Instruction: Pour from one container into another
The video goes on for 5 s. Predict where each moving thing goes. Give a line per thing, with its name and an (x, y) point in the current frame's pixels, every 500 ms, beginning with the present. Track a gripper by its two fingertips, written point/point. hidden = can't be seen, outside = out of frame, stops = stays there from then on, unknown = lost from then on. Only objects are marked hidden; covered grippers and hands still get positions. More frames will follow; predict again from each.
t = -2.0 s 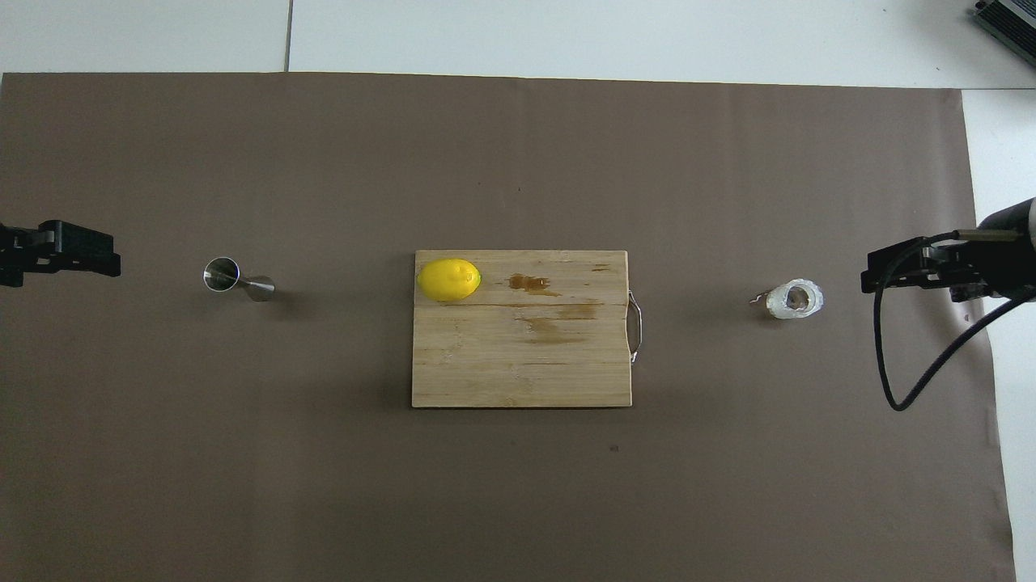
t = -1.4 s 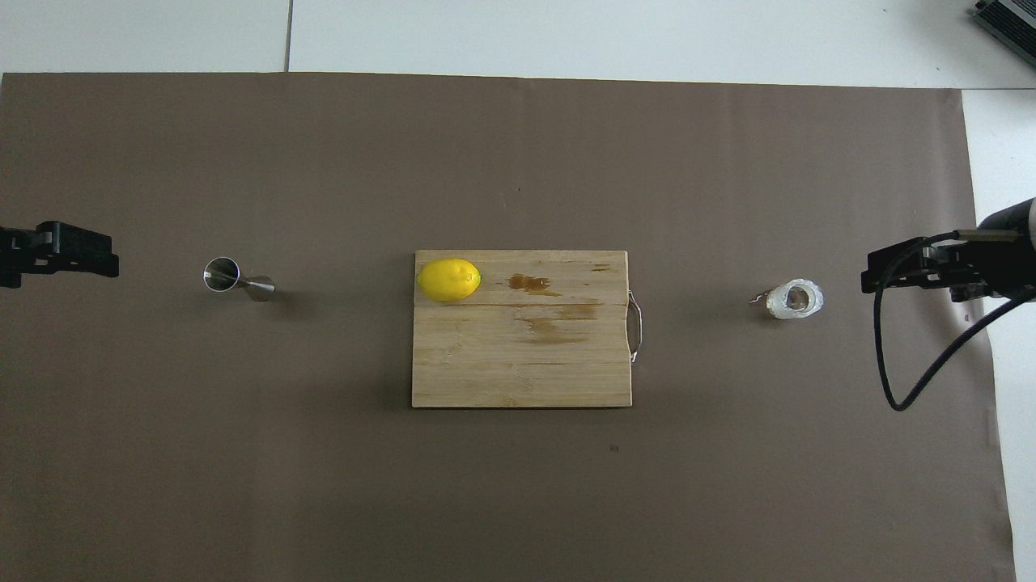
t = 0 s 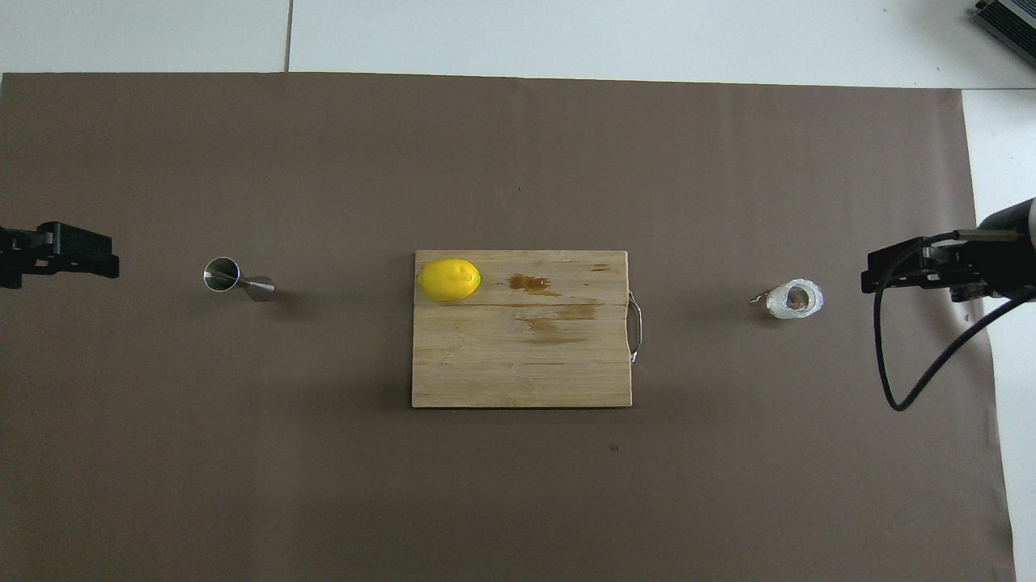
robot's left gripper: (107, 267)/(15, 278) (108, 267)/(16, 278) (139, 284)/(67, 305) (182, 286)/(139, 335) (209, 271)/(184, 334) (206, 250)/(193, 316) (209, 245)/(199, 309) (208, 245)/(199, 308) (215, 247)/(207, 311) (226, 251)/(218, 313) (229, 253)/(221, 314)

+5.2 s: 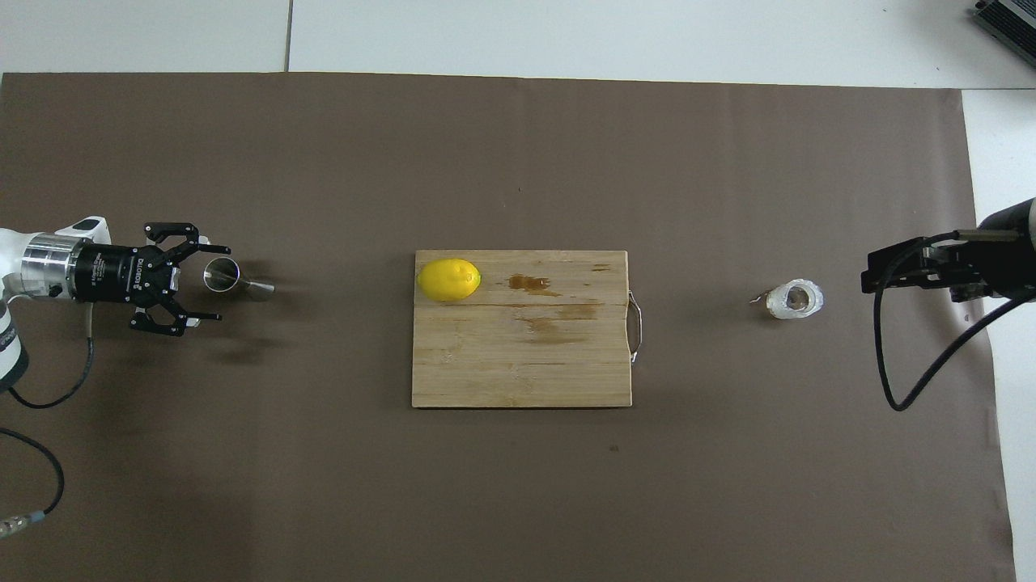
steel jigger: (236, 280) (236, 280) (236, 280) (236, 282) (236, 285) (246, 279) (269, 264) (342, 257) (511, 257) (576, 270) (588, 280)
robot's left gripper: (231, 253)/(223, 314) (232, 252)/(224, 313) (234, 254)/(226, 312) (236, 258)/(229, 309) (240, 268)/(235, 300) (249, 263)/(244, 296) (298, 231)/(292, 266) (417, 212)/(412, 249) (550, 232)/(552, 266) (585, 251)/(590, 283) (600, 260)/(607, 292)

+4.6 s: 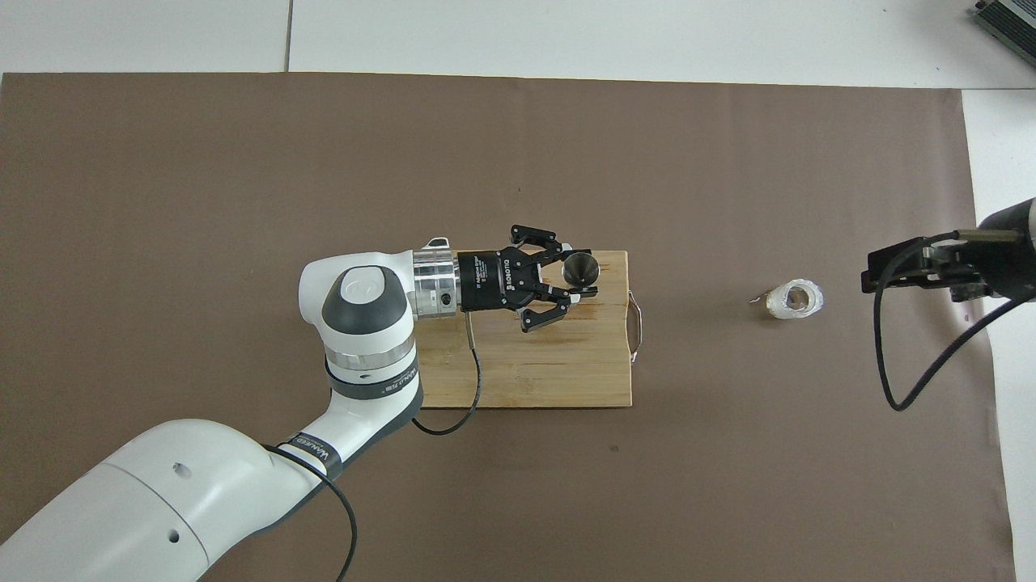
steel jigger: (580, 272) (590, 282) stops
robot's left gripper: (588, 252)/(594, 284) (601, 262)/(608, 294) (607, 271)/(613, 303) (604, 271)/(610, 302) (598, 263)/(607, 308) (583, 236)/(592, 298) (544, 189)/(540, 257) (490, 181)/(468, 245) (444, 195)/(402, 245) (388, 207)/(327, 231) (301, 213)/(231, 215)
robot's right gripper: (954, 290)/(869, 282) (954, 290)/(869, 282) (954, 290)/(869, 282) (954, 290)/(869, 282) (955, 291)/(871, 282) (954, 291)/(869, 284) (944, 280)/(870, 301) (920, 260)/(879, 315) (868, 263)/(855, 324) (833, 258)/(822, 316) (809, 275)/(800, 329)

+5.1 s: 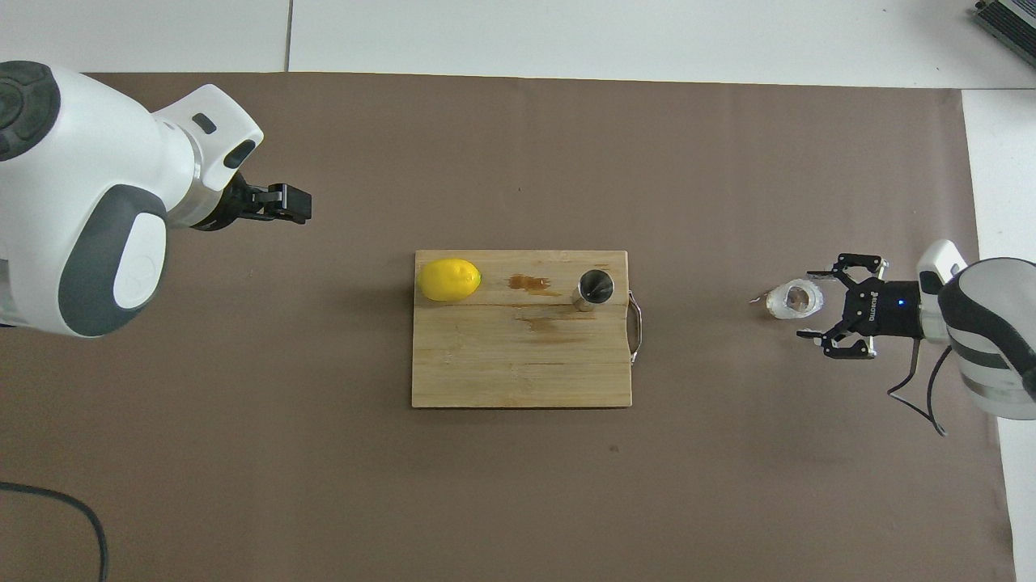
small clear glass: (793, 299) (792, 301) (792, 302) (789, 299) (777, 283) (751, 259) (709, 243) (670, 242) (643, 249) (627, 255) hidden
robot's left gripper: (293, 215)/(222, 217) (220, 237)/(137, 242) (138, 251)/(49, 252) (130, 260)/(38, 261) (128, 278)/(35, 278) (134, 279)/(41, 278) (135, 279)/(42, 278) (130, 279)/(37, 279) stops
robot's right gripper: (807, 275)/(799, 330) (797, 276)/(789, 330) (783, 286)/(779, 316) (781, 285)/(777, 315) (769, 265)/(765, 296) (747, 243)/(742, 276) (703, 227)/(697, 262) (668, 226)/(663, 262) (642, 235)/(640, 272) (636, 236)/(635, 273) (630, 244)/(631, 280)

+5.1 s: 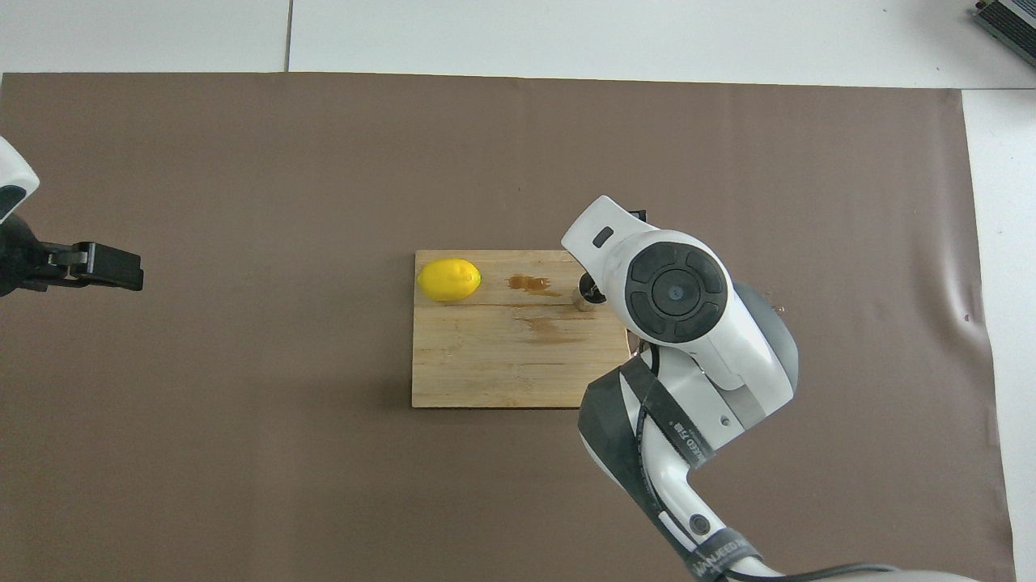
small clear glass: hidden hidden (639, 264) (640, 265) (642, 266) (642, 264) (641, 258) (650, 255) (666, 254) (682, 252) (725, 277)
robot's right gripper: (629, 247)/(631, 283) (630, 246)/(632, 282) (630, 248)/(633, 283) (633, 248)/(637, 283) (635, 250)/(639, 285) (633, 248)/(637, 283) (632, 238)/(635, 274) (640, 238)/(638, 275) (661, 235)/(657, 272) (722, 246)/(715, 279) (748, 267)/(743, 298)

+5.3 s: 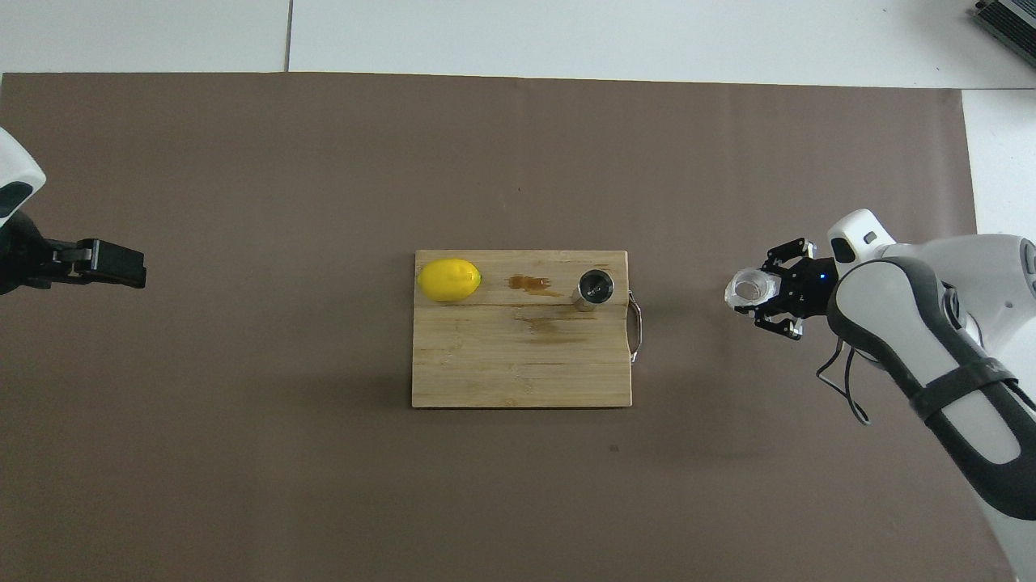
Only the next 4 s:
robot's right gripper: (743, 276)/(737, 306) (738, 278)/(731, 315) (747, 265)/(737, 319) (785, 234)/(762, 291) (861, 213)/(813, 260) (923, 226)/(850, 233) (916, 261)/(834, 253) (924, 272)/(842, 263) (926, 273)/(844, 263)

